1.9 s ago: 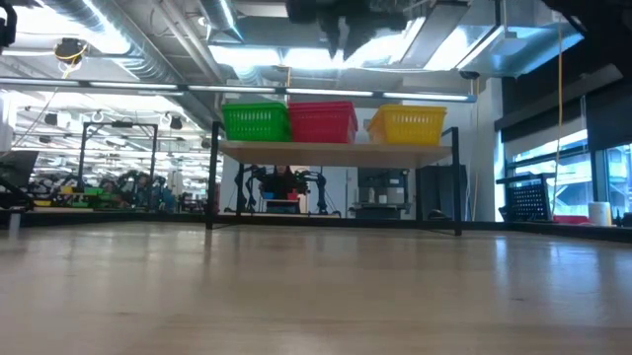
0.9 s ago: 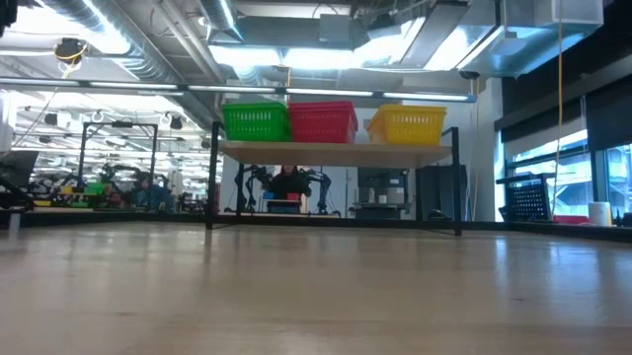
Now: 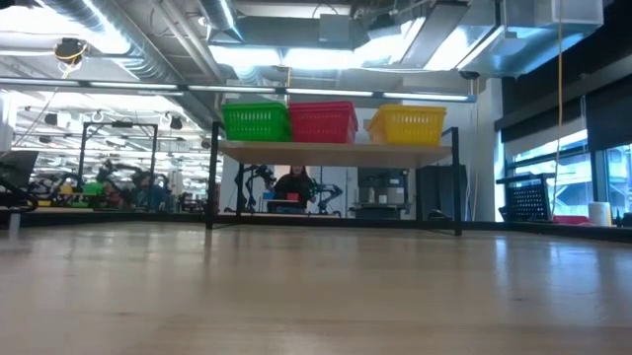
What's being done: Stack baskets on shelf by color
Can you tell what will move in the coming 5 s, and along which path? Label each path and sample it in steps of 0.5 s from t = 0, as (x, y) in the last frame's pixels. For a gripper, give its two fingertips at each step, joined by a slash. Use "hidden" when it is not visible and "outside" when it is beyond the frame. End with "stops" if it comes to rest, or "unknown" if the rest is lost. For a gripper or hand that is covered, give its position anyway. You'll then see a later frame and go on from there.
green plastic basket: hidden hidden hidden hidden hidden (449, 123) (395, 148) (369, 165) (362, 177) (359, 190) (341, 210)
right gripper: outside outside outside outside outside (434, 116)/(442, 118) (401, 146)/(407, 148) (382, 164)/(388, 166) (374, 174)/(380, 176) (368, 180)/(375, 182) (366, 178)/(374, 180)

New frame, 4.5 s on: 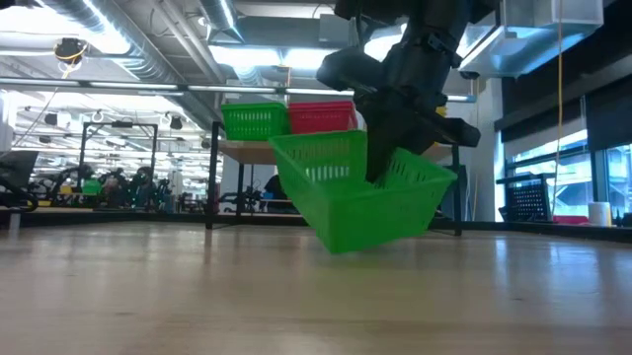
green plastic basket: (359, 190) (341, 210) (337, 214) (337, 214) (337, 214) (337, 214) (337, 214) (337, 214) (338, 214) (336, 213) (321, 213)
left gripper: outside outside outside (218, 31)/(226, 29) (241, 59)/(248, 56) (271, 74)/(279, 71) (270, 95)/(283, 92) (264, 140)/(281, 136) (267, 188)/(282, 182) (264, 204)/(278, 199) (256, 219)/(268, 214)

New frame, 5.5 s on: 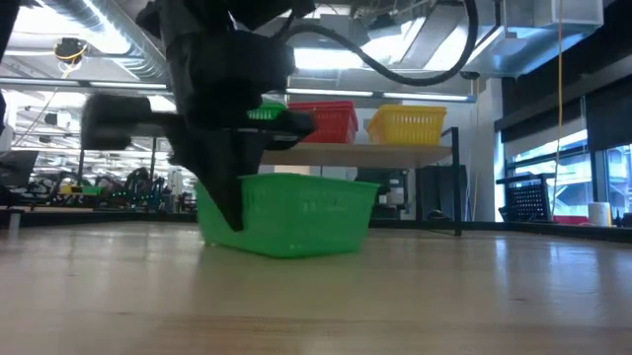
green plastic basket: (285, 214) (239, 108) (228, 18) (244, 23) (261, 50) (263, 76) (257, 89) (254, 95) (254, 103) stops
left gripper: (238, 231)/(248, 226) (210, 98)/(219, 94) outside outside (289, 49)/(295, 47) (293, 80)/(298, 79) (284, 96)/(289, 95) (281, 98)/(287, 98) (285, 92)/(293, 92) (275, 83)/(282, 83) (245, 79)/(253, 78)

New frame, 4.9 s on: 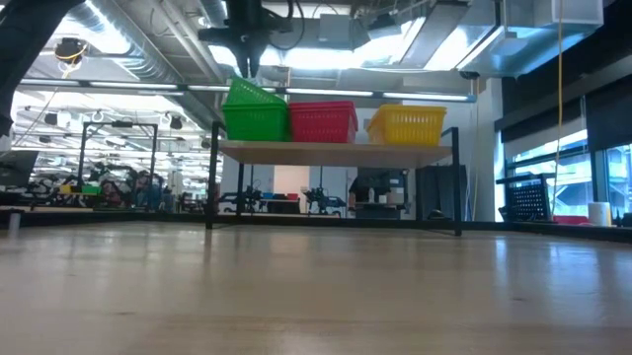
left gripper: (245, 79)/(253, 78) (244, 80)/(252, 79) (245, 79)/(252, 78) (249, 80)/(256, 78) (254, 83)/(258, 82) (257, 89)/(260, 88) (252, 89)/(255, 88) (252, 91)/(256, 90) (250, 97)/(254, 96) outside outside

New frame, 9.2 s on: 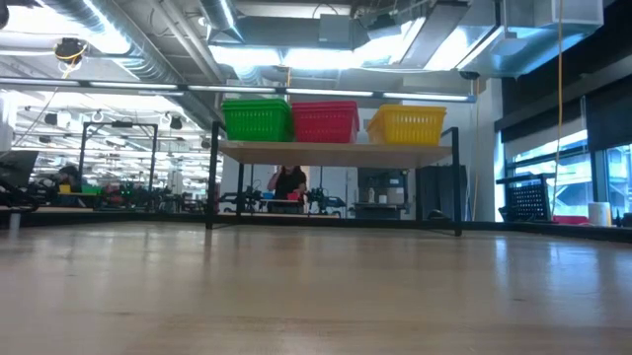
yellow plastic basket: hidden hidden hidden (293, 154) (312, 186) (324, 214) (326, 215) (326, 215) (326, 215) (326, 215) (322, 208)
left gripper: outside outside outside (225, 174)/(234, 170) (245, 204)/(254, 199) (255, 202)/(274, 196) outside outside outside outside outside
right gripper: outside outside outside outside outside outside outside outside (421, 15)/(434, 29) (367, 125)/(380, 136) (366, 169)/(377, 176)

